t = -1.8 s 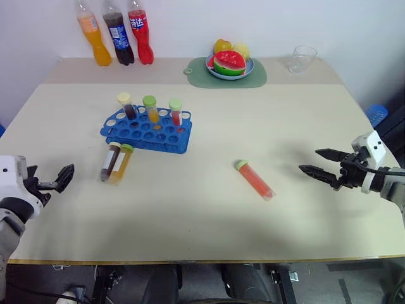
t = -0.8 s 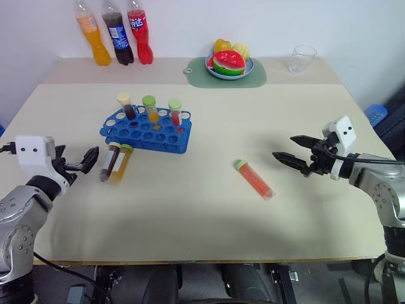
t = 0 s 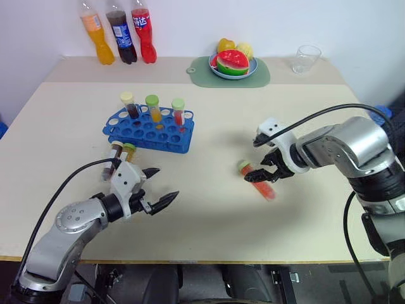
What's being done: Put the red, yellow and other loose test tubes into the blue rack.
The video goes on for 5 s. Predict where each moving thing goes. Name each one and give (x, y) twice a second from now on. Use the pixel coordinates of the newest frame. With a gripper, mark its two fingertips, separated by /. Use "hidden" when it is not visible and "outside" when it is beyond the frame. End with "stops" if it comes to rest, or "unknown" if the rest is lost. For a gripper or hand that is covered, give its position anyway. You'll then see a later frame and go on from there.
red test tube with green cap: (257, 181) (258, 177) (209, 136) (166, 120) (172, 119) (163, 120) (158, 120) (156, 125) (158, 129) (162, 133) (163, 134)
yellow test tube with green cap: (123, 164) (121, 165) (120, 165) (120, 165) (115, 167) stops
dark test tube with cream cap: (111, 161) (110, 162) (109, 162) (109, 162) (103, 165) stops
left gripper: (160, 169)/(179, 191) (185, 187)/(201, 219) (151, 165)/(173, 183) (98, 150)/(130, 156) (114, 161)/(142, 170) (117, 162)/(145, 171) (119, 162)/(147, 172) (121, 163)/(148, 173) (117, 159)/(145, 168) (109, 153)/(139, 160) (95, 124)/(122, 145)
right gripper: (244, 178)/(260, 163) (247, 175)/(258, 167) (199, 137)/(208, 127) (156, 117)/(171, 110) (163, 113)/(177, 108) (155, 116)/(167, 110) (150, 117)/(162, 110) (148, 122)/(159, 114) (143, 120)/(159, 109) (137, 113)/(159, 94) (170, 137)/(187, 112)

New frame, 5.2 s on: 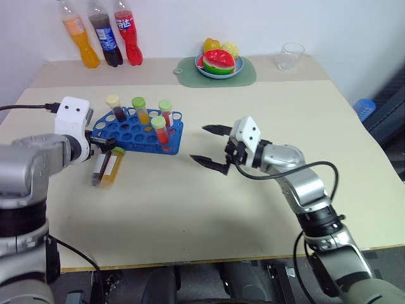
red test tube with green cap: (163, 134) (165, 133) (170, 132) (170, 132) (173, 132) stops
yellow test tube with green cap: (113, 168) (115, 167) (121, 165) (125, 165) (110, 128) (135, 99) (142, 106) (148, 113) (151, 119) (151, 126) (149, 128)
dark test tube with cream cap: (101, 166) (103, 165) (109, 163) (109, 163) (112, 161) stops
left gripper: (92, 111)/(116, 141) (110, 144)/(132, 157) (116, 156)/(132, 161) (118, 162)/(132, 166) (100, 127)/(118, 129) (128, 96)/(142, 96) (135, 103)/(148, 102) (142, 109)/(155, 109) (136, 111)/(154, 111) (116, 103)/(147, 105) (89, 106)/(123, 108)
right gripper: (189, 155)/(202, 127) (207, 174)/(215, 144) (209, 175)/(217, 146) (208, 175)/(216, 146) (216, 175)/(225, 146) (220, 174)/(229, 147) (220, 172)/(231, 145) (221, 170)/(232, 144) (220, 170)/(232, 144) (218, 171)/(230, 147) (212, 174)/(224, 149)

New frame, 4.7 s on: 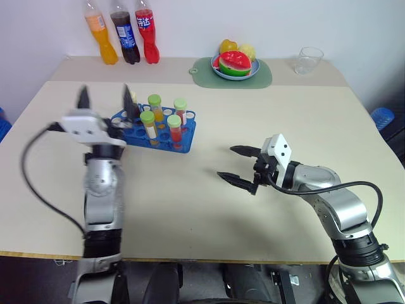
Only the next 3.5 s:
dark test tube with cream cap: (115, 160) (111, 161) (107, 161) (93, 149) (93, 118) (118, 99) (126, 115) (127, 124)
left gripper: (85, 84)/(125, 83) (92, 121)/(122, 124) (99, 152)/(117, 157) (86, 145)/(100, 147) (85, 115)/(100, 115) (109, 95)/(124, 94) (117, 108)/(133, 107) (115, 111)/(137, 110)
right gripper: (216, 172)/(229, 148) (209, 175)/(221, 150) (203, 177)/(214, 152) (205, 180)/(215, 154) (204, 183)/(214, 156) (203, 183)/(212, 156) (206, 181)/(216, 154) (209, 177)/(220, 150)

